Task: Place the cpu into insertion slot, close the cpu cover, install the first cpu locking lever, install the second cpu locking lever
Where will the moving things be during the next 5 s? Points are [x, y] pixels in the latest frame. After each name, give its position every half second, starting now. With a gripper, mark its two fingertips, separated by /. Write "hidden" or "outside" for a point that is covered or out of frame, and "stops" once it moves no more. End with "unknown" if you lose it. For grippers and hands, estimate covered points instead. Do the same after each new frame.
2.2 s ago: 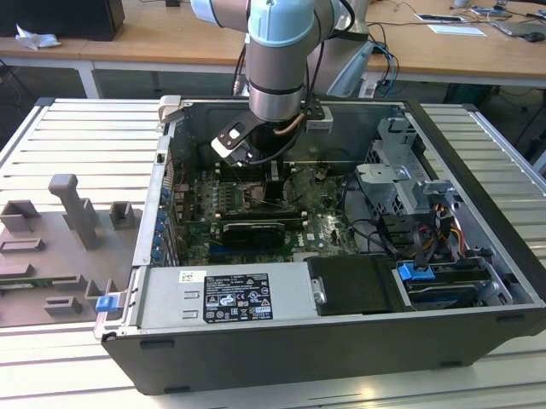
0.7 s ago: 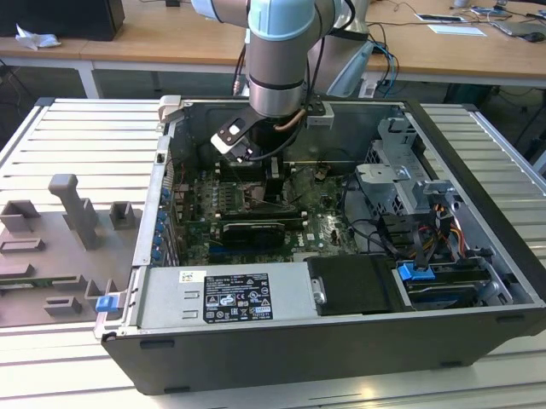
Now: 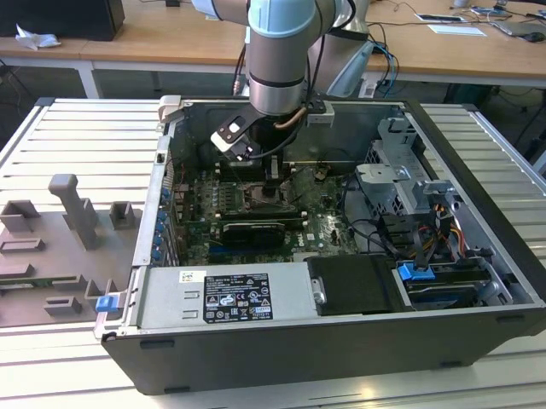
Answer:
gripper: [270, 196]/[270, 196] [270, 197]/[270, 195] [270, 201]/[269, 191] [270, 198]/[269, 192] [270, 195]/[270, 195] [270, 195]/[270, 194] [270, 194]/[270, 194] [270, 192]/[270, 192] [270, 189]/[270, 188] [271, 180]/[271, 180] [273, 179]/[273, 179]

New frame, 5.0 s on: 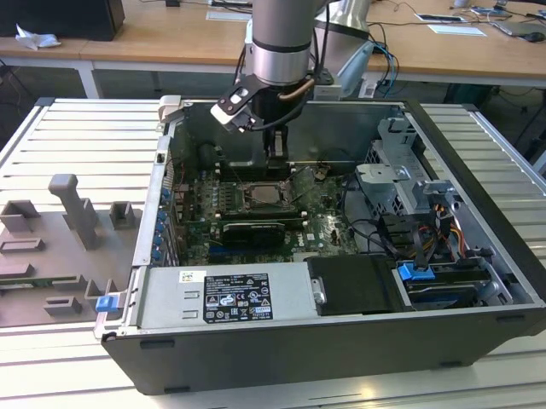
gripper: [273, 179]/[273, 179] [276, 179]/[276, 179] [277, 179]/[277, 179] [279, 179]/[278, 179] [279, 177]/[279, 177] [280, 170]/[280, 169] [282, 166]/[282, 165] [294, 166]/[294, 165] [297, 166]/[297, 165] stops

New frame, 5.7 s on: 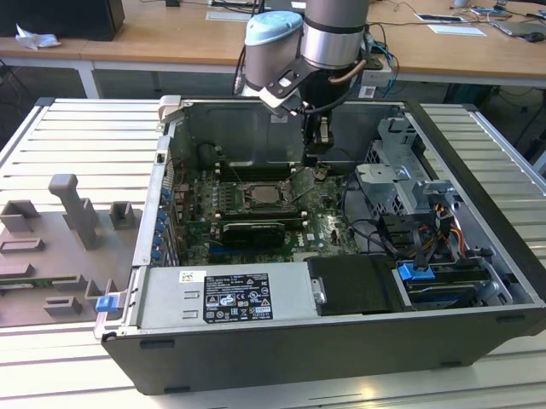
gripper: [309, 168]/[309, 167] [316, 171]/[316, 171] [321, 174]/[321, 174] [325, 177]/[325, 177] [324, 179]/[324, 179] [320, 180]/[320, 179] [318, 180]/[318, 179] stops

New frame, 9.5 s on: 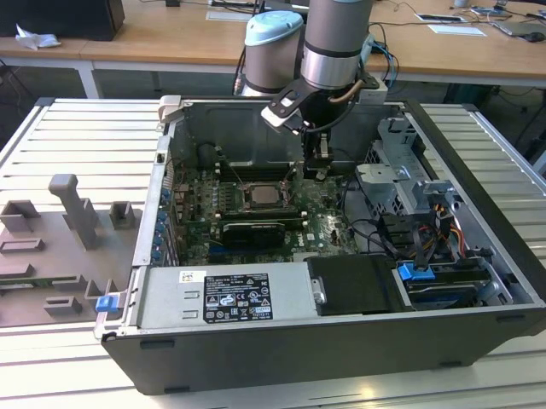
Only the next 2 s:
gripper: [309, 180]/[309, 180] [307, 180]/[307, 180] [304, 180]/[304, 180] [300, 180]/[300, 180] [294, 182]/[294, 181]

